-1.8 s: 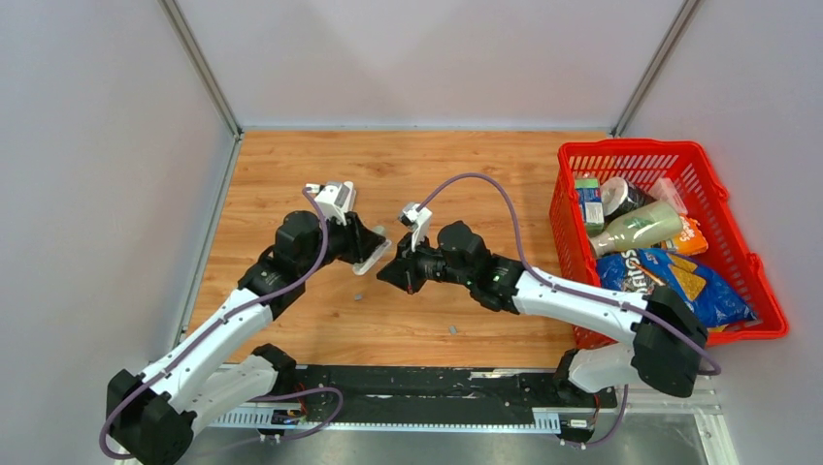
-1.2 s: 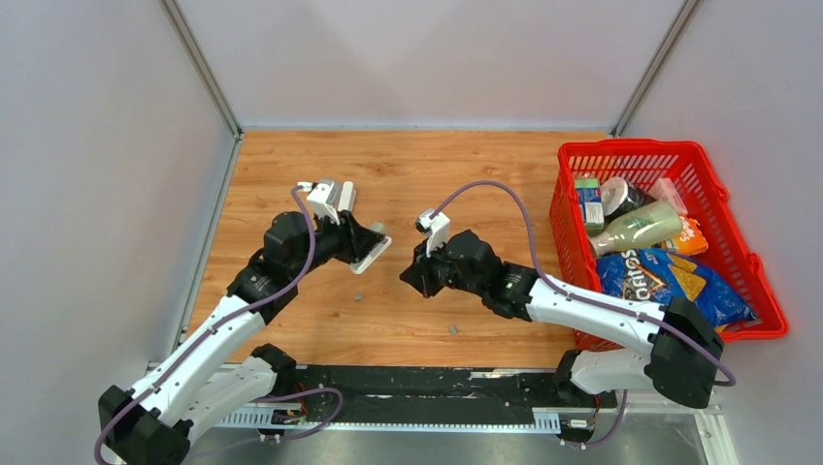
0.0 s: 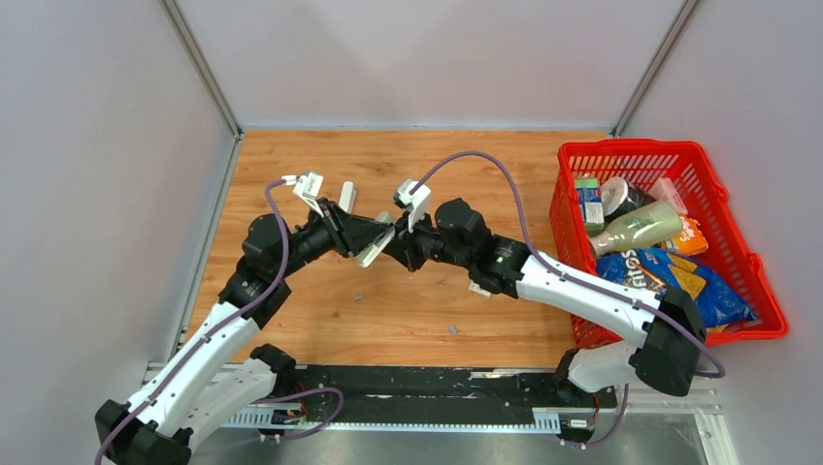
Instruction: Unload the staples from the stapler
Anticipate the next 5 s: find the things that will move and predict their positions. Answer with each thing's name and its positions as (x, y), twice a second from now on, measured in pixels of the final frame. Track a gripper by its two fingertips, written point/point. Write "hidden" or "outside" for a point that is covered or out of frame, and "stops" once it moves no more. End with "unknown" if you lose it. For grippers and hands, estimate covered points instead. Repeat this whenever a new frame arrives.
grey-green and white stapler: (375, 241) (382, 244) (389, 249) (382, 237) (363, 212) (373, 192) (369, 195) (368, 203) stops
robot's left gripper: (385, 224)/(390, 226) (398, 228)/(403, 231) (399, 233)/(406, 237) (385, 219)/(395, 222) (364, 200)/(374, 200) (371, 178)/(380, 178) (365, 187)/(374, 186) (363, 189)/(377, 189) (358, 188)/(381, 188) (363, 177)/(387, 178) (378, 216)/(400, 221)
robot's right gripper: (381, 248)/(381, 248) (391, 247)/(391, 247) (396, 258)/(396, 258) (413, 249)/(413, 249) (418, 264)/(418, 264) (417, 269)/(417, 269) (417, 269)/(417, 269) (415, 272)/(415, 272) (417, 275)/(423, 271) (435, 272)/(454, 263) (463, 266)/(487, 267)

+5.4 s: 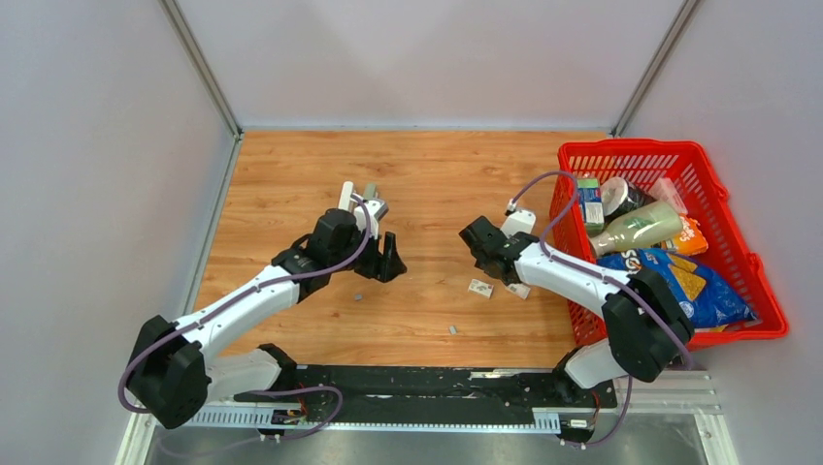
small staple box tray: (518, 290) (518, 290) (518, 290) (518, 290) (516, 288) hidden hidden hidden hidden hidden (441, 290)
robot's left gripper: (386, 260)/(405, 268) (391, 265)/(409, 275) (392, 266)/(409, 276) (392, 267)/(410, 277) (392, 267)/(410, 277) (390, 269)/(408, 278) (376, 266)/(395, 276) (353, 269)/(374, 278) stops
robot's right gripper: (490, 262)/(509, 269) (500, 263)/(515, 271) (503, 275)/(516, 282) (504, 280)/(510, 283) (505, 281)/(505, 281) (498, 276)/(498, 276) (460, 277)/(460, 277) (435, 284)/(435, 284) (431, 287)/(434, 288) (431, 281)/(441, 282) (462, 277)/(495, 286)

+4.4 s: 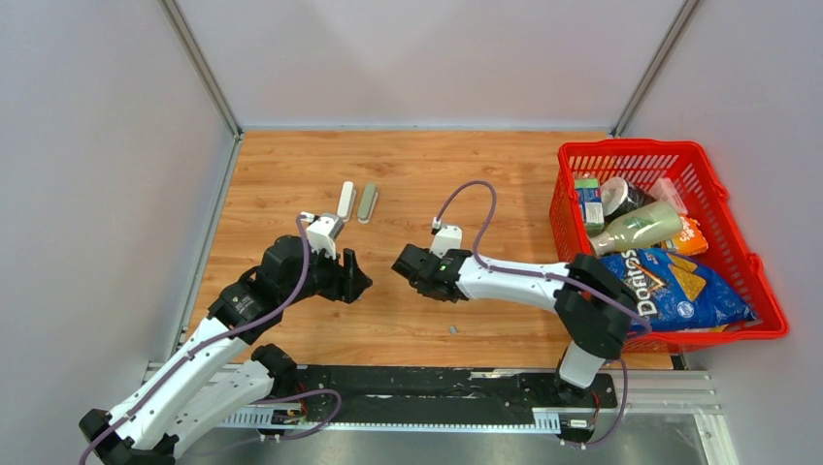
robot's left gripper: (350, 273)/(371, 280) (351, 272)/(372, 279) (354, 271)/(374, 279) (355, 273)/(376, 280) (357, 272)/(377, 280) (357, 272)/(377, 280) (354, 272)/(375, 280) (338, 271)/(360, 279) stops
robot's right gripper: (430, 283)/(438, 285) (460, 276)/(492, 285) (466, 281)/(501, 291) (464, 281)/(496, 292) (468, 282)/(489, 290) (467, 279)/(485, 285) (445, 260)/(463, 266) (405, 266)/(423, 267) (396, 275)/(419, 275) (399, 274)/(428, 273) (440, 304)/(470, 299)

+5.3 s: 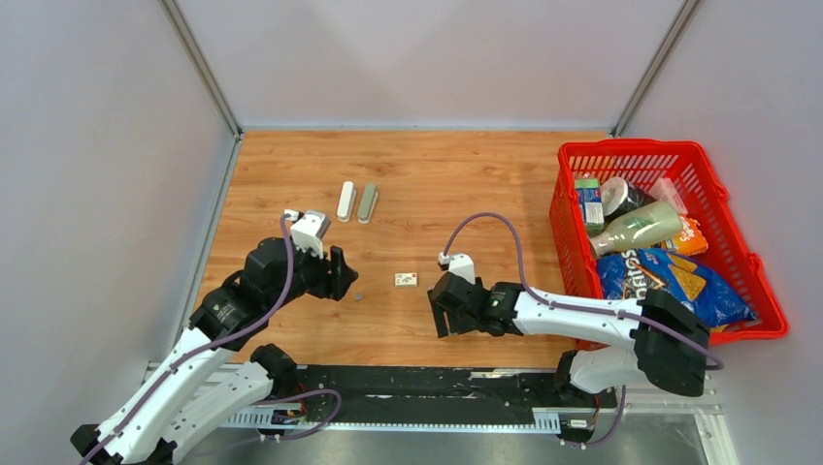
robot's right gripper: (439, 326)/(466, 317) (441, 334)/(461, 326) (447, 334)/(459, 328) (445, 331)/(453, 327) (449, 329)/(453, 327) (436, 308)/(439, 307) (440, 295)/(443, 294) (439, 288)/(442, 287) stops

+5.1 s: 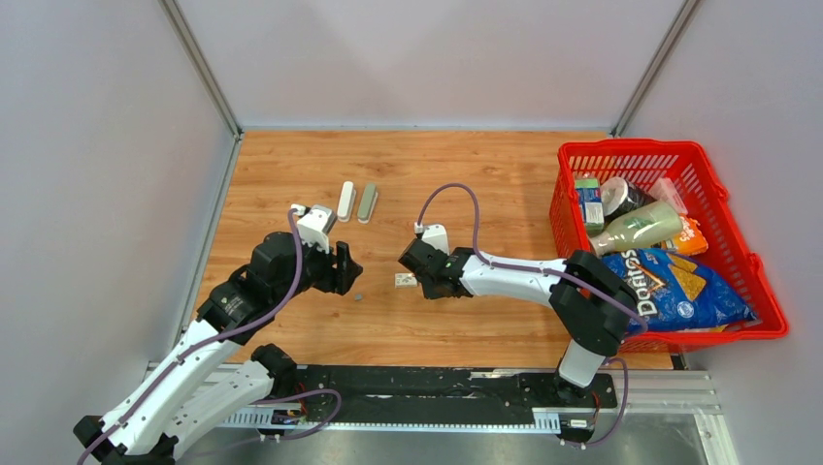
robot's left gripper: (338, 258)/(362, 267) (339, 258)/(363, 267) (344, 262)/(367, 270) (341, 275)/(350, 276) (333, 277)/(333, 277) (323, 273)/(323, 273) (316, 270)/(316, 270) stops
robot's right gripper: (433, 288)/(438, 287) (430, 288)/(440, 285) (426, 275)/(441, 272) (393, 293)/(405, 286) (362, 310)/(376, 291) (353, 310)/(359, 287) (357, 313)/(359, 289) (356, 307)/(358, 286) (358, 302)/(361, 284) (356, 301)/(357, 289) (357, 298)/(357, 294)

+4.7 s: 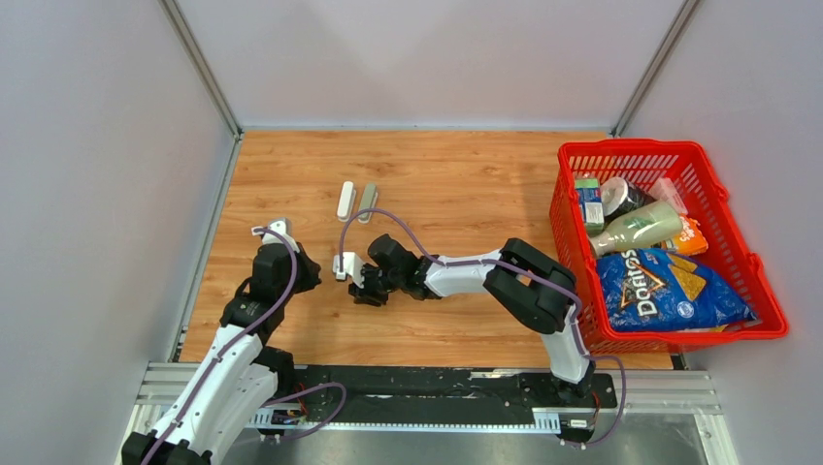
robot's left gripper: (317, 266)/(317, 266) (319, 266)/(319, 266) (325, 266)/(325, 266) (336, 257)/(336, 257) (343, 257)/(343, 257) (345, 259)/(345, 259) (346, 260)/(346, 260) (346, 260)/(346, 260) (348, 260)/(348, 260) (355, 267)/(356, 267) (366, 281)/(368, 281)
robot's right gripper: (356, 299)/(357, 293) (362, 297)/(362, 294) (378, 286)/(379, 283) (413, 278)/(416, 276) (438, 282)/(441, 280) (439, 284)/(443, 282) (438, 285)/(442, 284) (436, 287)/(443, 285) (434, 284)/(446, 280) (453, 270)/(471, 267) (456, 281)/(466, 279)

